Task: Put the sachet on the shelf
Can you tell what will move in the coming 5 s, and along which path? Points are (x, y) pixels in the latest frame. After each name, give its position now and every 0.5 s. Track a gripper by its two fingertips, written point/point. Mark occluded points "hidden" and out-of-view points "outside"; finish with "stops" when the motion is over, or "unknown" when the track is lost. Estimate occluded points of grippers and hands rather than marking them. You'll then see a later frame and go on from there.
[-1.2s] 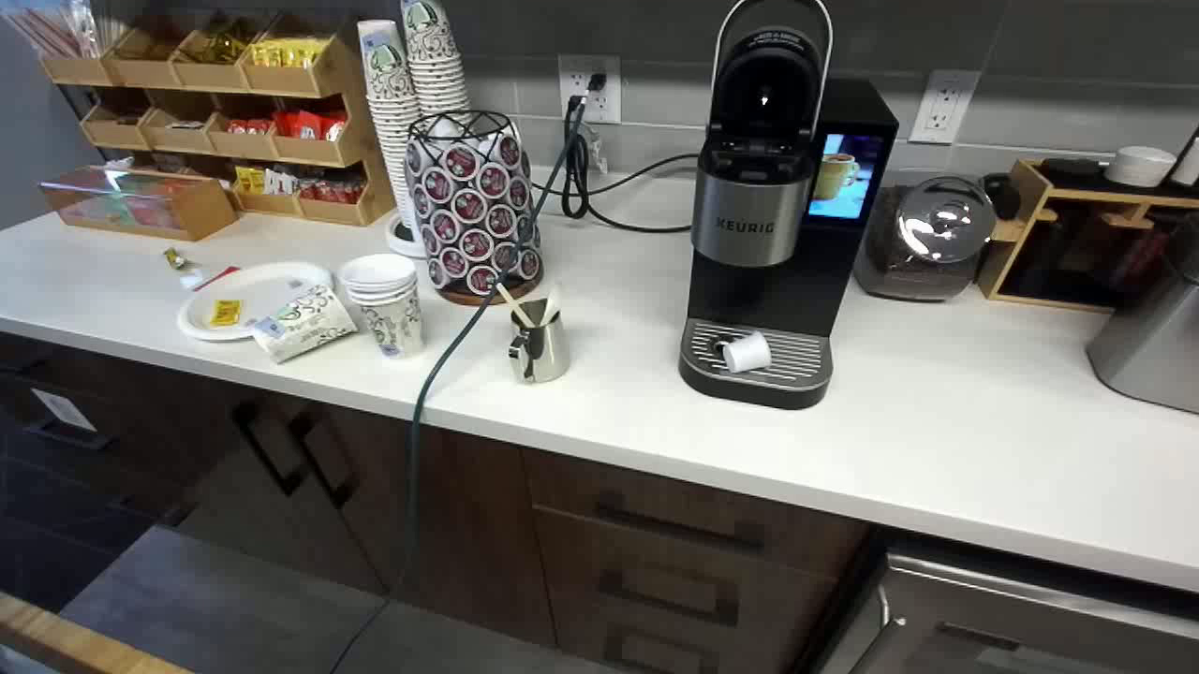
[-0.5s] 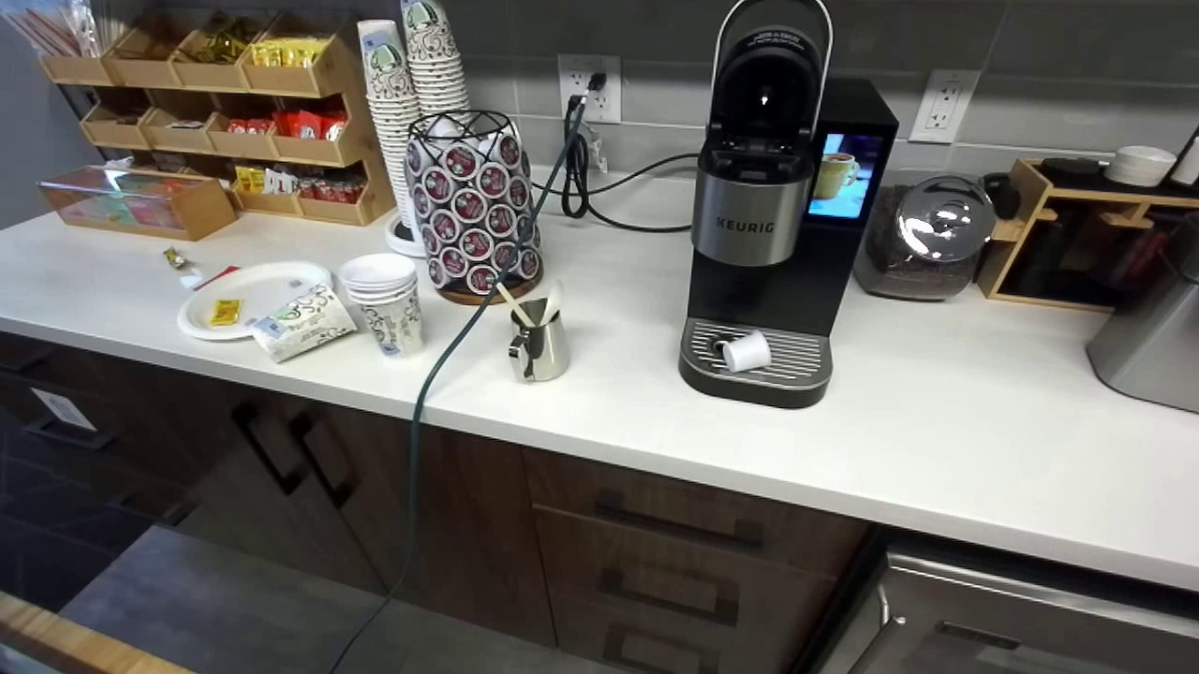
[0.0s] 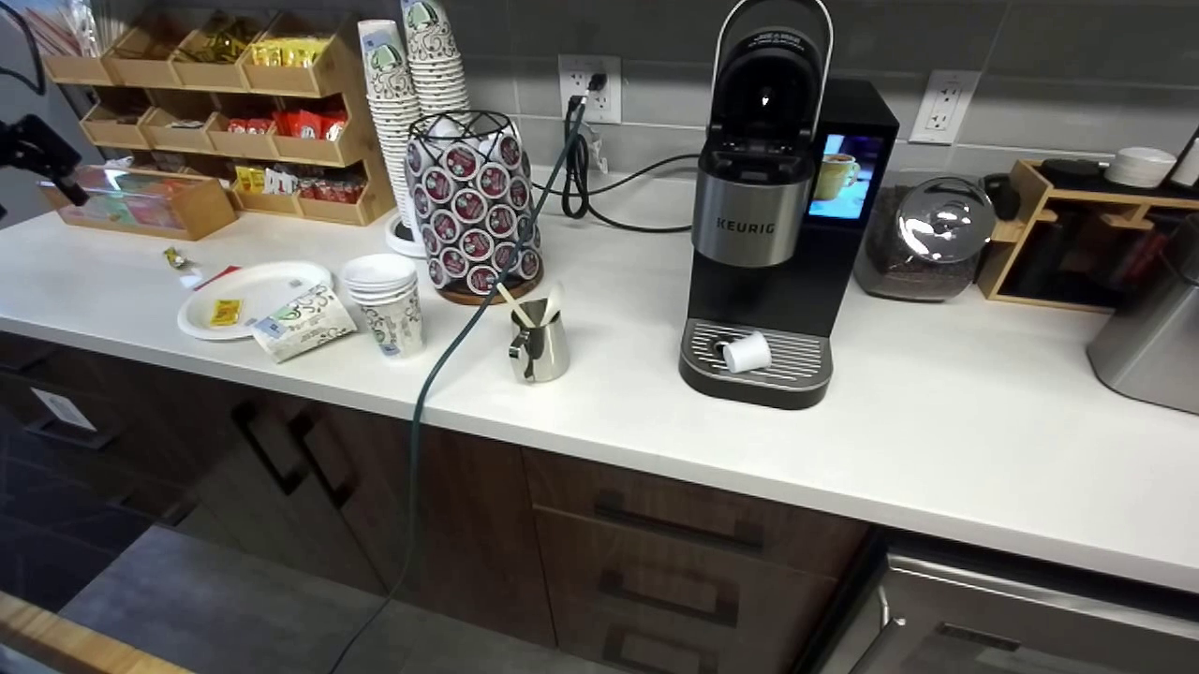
yellow sachet: (225, 313) (225, 313) (225, 313) (225, 313) (225, 313) (225, 313) (225, 313) (225, 313) (230, 311) (232, 311) (228, 276)
gripper: (82, 203)/(5, 217) (121, 219)/(49, 231) (153, 247)/(86, 262) (229, 258)/(178, 277) (233, 262)/(183, 281) (245, 285)/(210, 297) (237, 286)/(203, 298) (237, 288)/(208, 298) (240, 296)/(216, 305) (231, 300)/(231, 301) (223, 267)/(223, 267)

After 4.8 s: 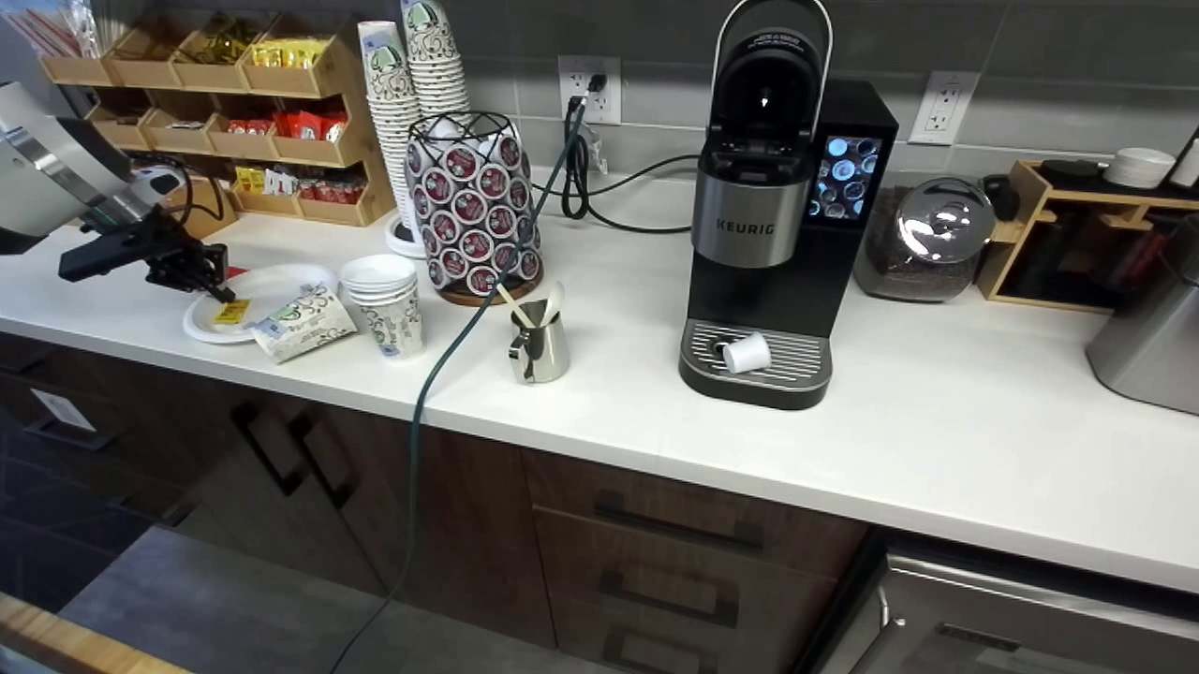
yellow sachet: (232, 311) (221, 226) (227, 197) (234, 136) (240, 79) (241, 64) (242, 42) (242, 32) (242, 39) (232, 45) (230, 47)
gripper: (230, 298)/(229, 298) (223, 200)/(222, 200) (228, 174)/(228, 174) (215, 103)/(214, 103) (240, 56)/(239, 56) (250, 41)/(249, 41) (240, 19)/(239, 19) outside (258, 17)/(249, 8) (263, 24)/outside (222, 34)/outside

